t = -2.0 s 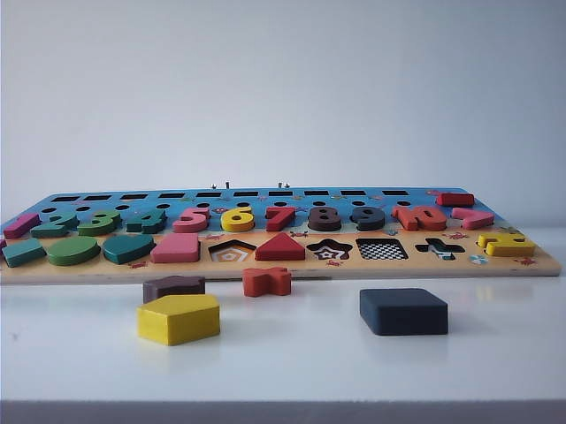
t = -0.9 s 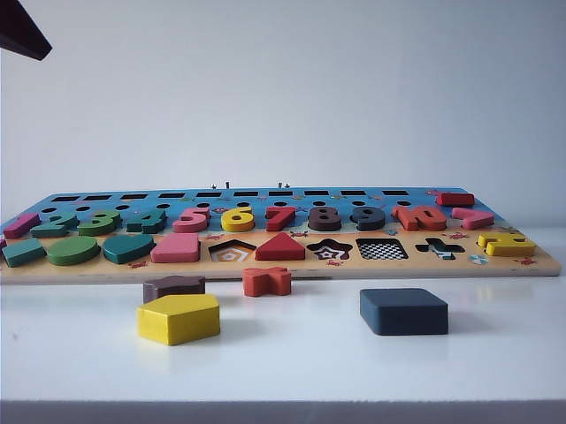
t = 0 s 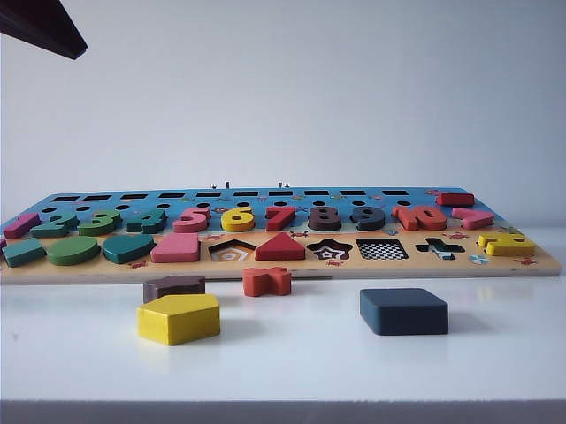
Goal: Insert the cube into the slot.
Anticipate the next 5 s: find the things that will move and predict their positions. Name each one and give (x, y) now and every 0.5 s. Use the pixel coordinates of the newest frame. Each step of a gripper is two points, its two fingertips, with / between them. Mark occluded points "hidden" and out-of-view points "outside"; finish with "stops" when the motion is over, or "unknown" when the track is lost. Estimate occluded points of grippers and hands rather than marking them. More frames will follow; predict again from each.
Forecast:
robot's left gripper: (99, 64)/(99, 64) (111, 78)/(111, 78) (139, 74)/(139, 74) (155, 80)/(155, 80) (175, 66)/(175, 66) (181, 62)/(181, 62) (181, 62)/(181, 62) (187, 54)/(187, 54) (199, 37)/(199, 37) (203, 24)/(203, 24) (199, 29)/(199, 29)
robot's right gripper: outside outside outside (429, 9)/(450, 74) outside/(433, 89) (452, 143)/(412, 181) (410, 203)/(390, 210) (399, 232)/(385, 228) (415, 283)/(387, 260) (414, 332)/(380, 284) (399, 353)/(375, 307)

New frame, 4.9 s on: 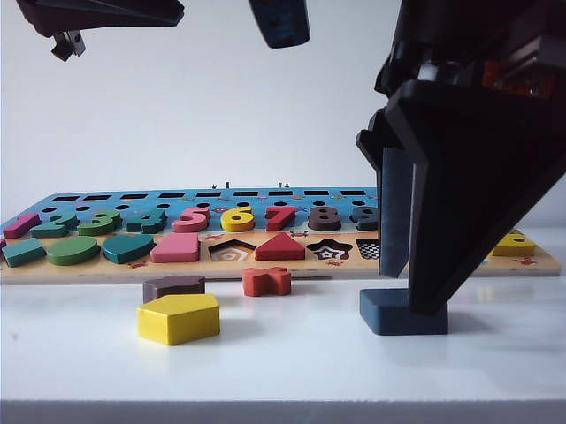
dark blue square block: (403, 311) (404, 313) (404, 315) (406, 256) (394, 134) (390, 129) (389, 137) (383, 171) (379, 201) (381, 218) (383, 222)
robot's left gripper: (200, 28)/(200, 28) (199, 29)/(199, 29) (199, 30)/(199, 30) (199, 30)/(199, 30) (199, 31)/(199, 31) (198, 36)/(198, 36) (198, 44)/(198, 44) (202, 45)/(202, 45) (209, 39)/(209, 39) (213, 44)/(213, 44) (212, 48)/(212, 48)
robot's right gripper: (401, 337)/(377, 295) (391, 356)/(374, 322) (397, 355)/(384, 333) (392, 287)/(402, 278) (358, 136)/(401, 151) (370, 136)/(413, 147) (379, 160)/(394, 149) (386, 180)/(383, 162) (377, 236)/(373, 216) (380, 245)/(376, 225) (386, 251)/(381, 230)

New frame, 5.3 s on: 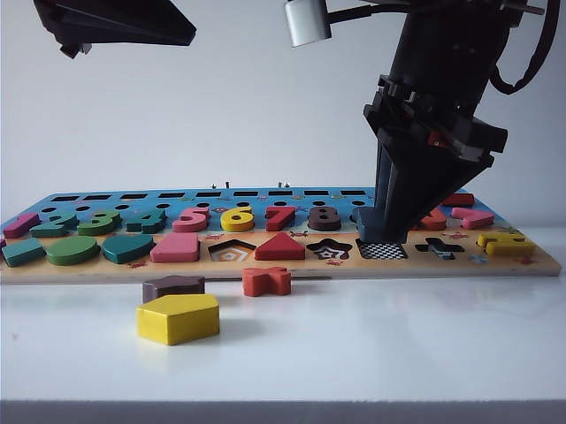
dark blue square block: (382, 225) (381, 225) (380, 228) (387, 237) (389, 240) (385, 239) (382, 237) (383, 239) stops
robot's right gripper: (381, 252)/(375, 232) (381, 252)/(374, 232) (372, 256)/(366, 236) (387, 262)/(380, 241) (391, 269)/(383, 248) (382, 264)/(376, 243) (382, 264)/(376, 243) (382, 264)/(376, 243) (383, 270)/(375, 238) (356, 144)/(367, 127) (378, 55)/(391, 55)

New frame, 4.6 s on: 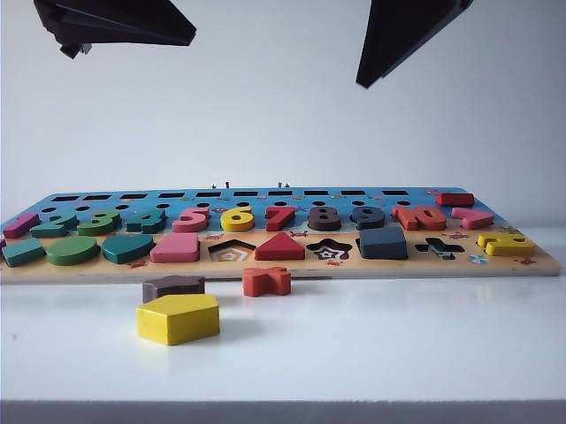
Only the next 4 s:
robot's left gripper: (212, 48)/(212, 48) (212, 48)/(212, 48) (215, 43)/(215, 43) (191, 42)/(191, 42) (158, 57)/(158, 57) (62, 3)/(62, 3) outside outside outside
robot's right gripper: (357, 102)/(374, 92) (396, 57)/(396, 57) (453, 65)/(454, 65) (509, 97)/(510, 98) outside outside outside stops

